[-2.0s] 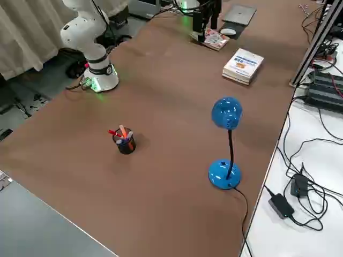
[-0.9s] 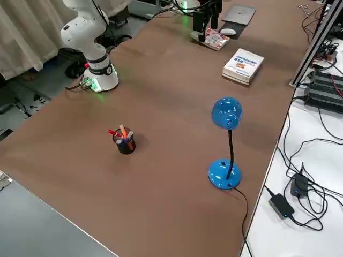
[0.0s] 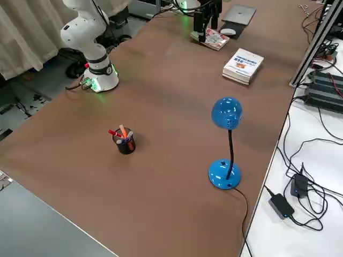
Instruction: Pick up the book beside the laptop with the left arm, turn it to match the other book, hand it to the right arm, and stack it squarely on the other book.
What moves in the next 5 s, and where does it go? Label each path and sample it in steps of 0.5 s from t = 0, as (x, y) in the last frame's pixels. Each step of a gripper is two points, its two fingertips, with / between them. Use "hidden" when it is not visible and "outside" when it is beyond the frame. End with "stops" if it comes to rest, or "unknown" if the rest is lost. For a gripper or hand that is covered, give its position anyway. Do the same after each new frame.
book with colourful green and red cover: (210, 39) (210, 39) (210, 39) (210, 39) (210, 39) (210, 39) (211, 38) (215, 38) (220, 35) (230, 24) (247, 17)
robot's left gripper: outside (222, 8)/(224, 11) (217, 18)/(218, 21) (214, 21)/(215, 25) (211, 24)/(211, 28) (209, 25)/(210, 29) (207, 27)/(208, 30) (209, 29)/(209, 30) (218, 23)/(219, 24) (227, 11)/(228, 12) (242, 2)/(243, 4)

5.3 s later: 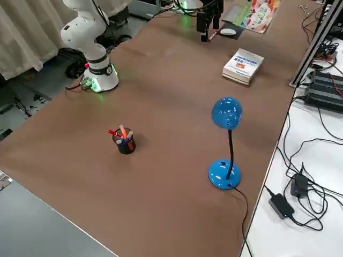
book with colourful green and red cover: (257, 13) (252, 24) (248, 36) (244, 45) (243, 50) (242, 55) (242, 56) (243, 57) (243, 58) stops
robot's left gripper: (250, 4)/(251, 5) (257, 13)/(259, 14) (255, 23)/(257, 24) (252, 28)/(254, 29) (256, 38)/(258, 39) (257, 42)/(259, 43) (258, 44)/(260, 45) (259, 45)/(262, 46) (259, 45)/(261, 46) (253, 43)/(265, 46) (258, 27)/(272, 31)
robot's right gripper: (205, 40)/(215, 29) (205, 40)/(215, 29) (207, 40)/(217, 29) (197, 49)/(211, 38) (198, 50)/(212, 38) (199, 50)/(213, 39) (199, 51)/(213, 40) (201, 53)/(215, 41) (202, 53)/(216, 41) (202, 53)/(216, 41) (214, 48)/(225, 37)

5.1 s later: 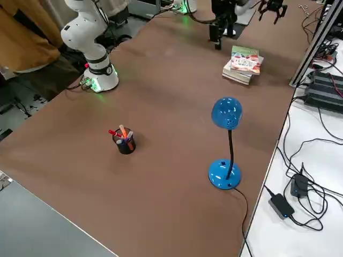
robot's left gripper: (260, 22)/(274, 26) outside outside outside outside stops
robot's right gripper: (218, 48)/(229, 37) (237, 48)/(238, 45) (247, 47)/(247, 47) (252, 56)/(252, 56) (252, 63)/(252, 63) (251, 67)/(251, 67) (250, 68)/(250, 68) (250, 68)/(250, 68) (248, 69)/(248, 69) (247, 69)/(247, 69) (244, 69)/(245, 69)

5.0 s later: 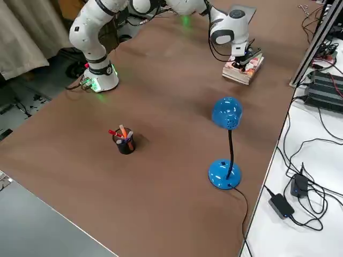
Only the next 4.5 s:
robot's right gripper: (244, 69)/(245, 69) (244, 69)/(244, 69) (244, 69)/(244, 69) (244, 69)/(244, 69) (243, 69)/(243, 69) (243, 68)/(243, 68) (247, 61)/(247, 61) (245, 61)/(248, 59) (237, 69)/(246, 56) (214, 43)/(221, 29)

